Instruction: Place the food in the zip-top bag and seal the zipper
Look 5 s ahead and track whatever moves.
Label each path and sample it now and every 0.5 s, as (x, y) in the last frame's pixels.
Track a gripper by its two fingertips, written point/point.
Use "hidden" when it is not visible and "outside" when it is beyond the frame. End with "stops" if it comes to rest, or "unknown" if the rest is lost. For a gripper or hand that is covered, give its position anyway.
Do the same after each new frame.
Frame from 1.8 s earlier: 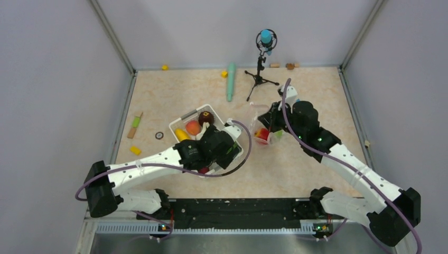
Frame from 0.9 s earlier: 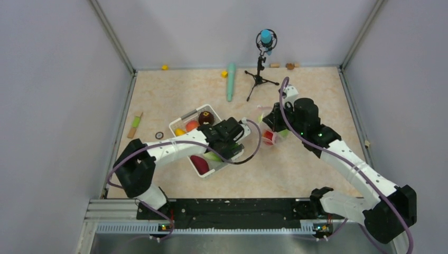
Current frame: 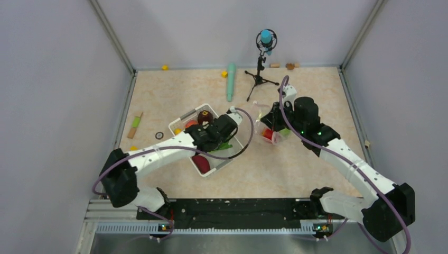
green lettuce head: (219, 143) (215, 112) (222, 108) (216, 111) (211, 113) (208, 115) (224, 109) (233, 91) (241, 82) (247, 83) (250, 88)
clear zip-top bag: (270, 126) (270, 127) (277, 129) (279, 131) (281, 131) (259, 124) (266, 127) (268, 127) (265, 127) stops
red apple: (268, 135) (270, 137) (277, 139) (280, 142) (281, 141) (251, 137) (259, 140) (262, 138) stops
light green fruit: (283, 131) (285, 132) (291, 135) (295, 136) (296, 137) (260, 150) (263, 155) (265, 154) stops
robot's left gripper: (212, 136)/(213, 137) (208, 112)/(210, 113) (218, 107)/(220, 107) (210, 114)/(212, 114) (206, 115)/(208, 116) (204, 117)/(206, 118) (216, 114)/(218, 115) (229, 92)/(231, 93) (243, 81)/(244, 82) (249, 83)/(250, 83) (252, 88)/(253, 88)
robot's right gripper: (261, 119)/(262, 119) (262, 122)/(263, 122) (276, 116)/(278, 115) (280, 123)/(290, 121) (281, 121)/(281, 121) (269, 110)/(269, 109) (282, 115)/(282, 115) (276, 113)/(276, 113) (268, 111)/(268, 111) stops

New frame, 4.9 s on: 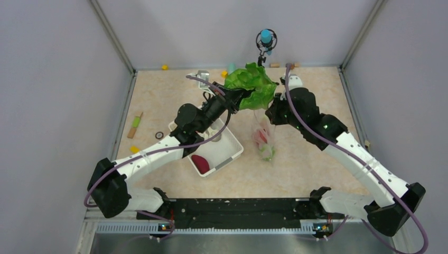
green lettuce head: (251, 86) (247, 96) (251, 105) (260, 118) (255, 110) (257, 113) (262, 122) (261, 120) (262, 125) stops
red apple: (260, 136) (263, 134) (263, 131) hidden (262, 133) (264, 136) (267, 139) (270, 140) hidden hidden hidden
light green fruit: (267, 152) (269, 150) (275, 142) (270, 147) (273, 147) (274, 149) (276, 151) (278, 148) (285, 138) stops
robot's left gripper: (253, 87)/(254, 87) (248, 97)/(250, 97) (252, 106)/(253, 107) (262, 117)/(263, 119) (255, 104)/(256, 105) (258, 109)/(260, 110) (262, 123)/(263, 125) (259, 120)/(261, 120) (251, 121)/(264, 130) (226, 113)/(245, 118) (225, 122)/(244, 125)

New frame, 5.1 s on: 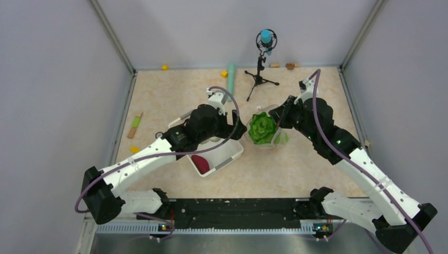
green lettuce head: (262, 128) (264, 128) (270, 126) (277, 123) (281, 128) (281, 129) (279, 130) (276, 130) stops
clear zip-top bag: (267, 127) (269, 126) (272, 123) (278, 119) (284, 126) (285, 127) (283, 127) stops
light green fruit: (281, 138) (281, 138) (279, 140) (272, 141) (295, 148) stops
robot's left gripper: (227, 124)/(246, 128) (248, 133)/(249, 134) (253, 116)/(253, 116) (260, 99)/(260, 99) (258, 109)/(272, 116) (219, 115)/(238, 119) (199, 125)/(218, 123) (198, 127)/(210, 125) (204, 127)/(207, 127) (207, 127)/(207, 127) (204, 131)/(211, 131)
robot's right gripper: (270, 111)/(270, 111) (268, 112)/(268, 112) (283, 111)/(284, 111) (301, 108)/(301, 108) (295, 110)/(295, 110) (293, 105)/(293, 105) (289, 105)/(289, 105) stops

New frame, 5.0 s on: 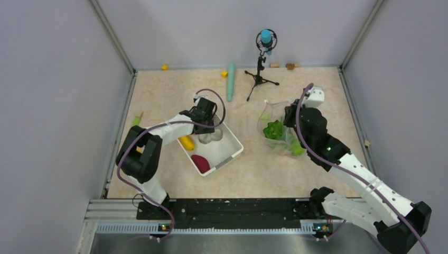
white garlic bunch: (210, 134) (210, 133) (213, 132) (212, 132) (212, 132) (240, 132) (265, 131) (275, 127) (276, 128) (276, 134) (274, 135)
robot's left gripper: (204, 131)/(211, 131) (207, 131)/(209, 131) (209, 130)/(212, 130) (210, 130)/(211, 130) (205, 128)/(205, 128) (228, 119)/(228, 119) (265, 121)/(265, 121) (275, 116)/(275, 116) (274, 119)/(274, 119) (268, 120)/(276, 126) (255, 113)/(267, 120)

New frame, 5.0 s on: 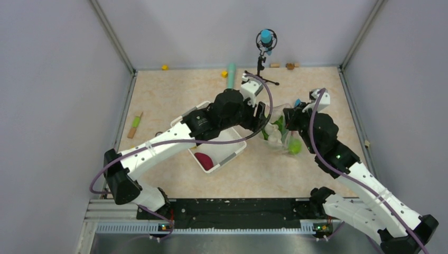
green lettuce head: (275, 128) (275, 128) (272, 120) (273, 118) (272, 121) (269, 124) (267, 124) (264, 124) (262, 126) stops
clear zip-top bag: (282, 130) (282, 130) (279, 118) (277, 117) (275, 121) (273, 124) (270, 126) (268, 127) stops
white garlic bunch: (274, 135) (273, 136) (282, 122) (285, 123) (281, 127) (277, 128) (274, 129) (270, 130) stops
orange-red peach: hidden hidden hidden hidden hidden hidden (194, 125) (195, 126) (195, 127) (197, 126) (211, 123)
light green fruit: (294, 146) (294, 146) (272, 140) (265, 138) (267, 143) (272, 148) (272, 148) (271, 147) (271, 146) hidden hidden
robot's left gripper: (254, 113)/(266, 120) (256, 123)/(256, 123) (263, 103)/(263, 103) (267, 98)/(267, 98) (260, 95)/(277, 107) (223, 93)/(246, 103) (185, 109)/(206, 106) (183, 126)/(201, 121) (185, 128)/(201, 123) (192, 128)/(200, 126) (199, 119)/(210, 116)
robot's right gripper: (284, 108)/(285, 108) (284, 109)/(284, 109) (297, 101)/(297, 101) (303, 112)/(304, 112) (294, 114)/(294, 114) (287, 113)/(287, 113) (284, 113)/(284, 113) (284, 112)/(284, 112) (282, 113)/(282, 113) stops

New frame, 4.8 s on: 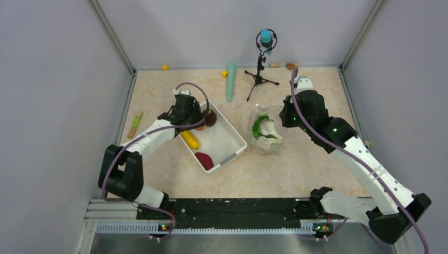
orange-red peach: (198, 124) (238, 121) (260, 119) (266, 136) (269, 142) stops
dark brown round fruit: (209, 118) hidden hidden hidden hidden hidden (209, 119) (209, 118) (209, 116) (209, 114) (246, 120)
robot's left gripper: (193, 126)/(204, 122) (234, 119)/(243, 126) (260, 113)/(266, 123) (260, 111)/(270, 127) (252, 106)/(266, 121) (208, 105)/(228, 108) (198, 113)/(216, 112) (202, 113)/(217, 113) (208, 115)/(213, 115) (204, 110)/(213, 110) (235, 103)/(243, 108)

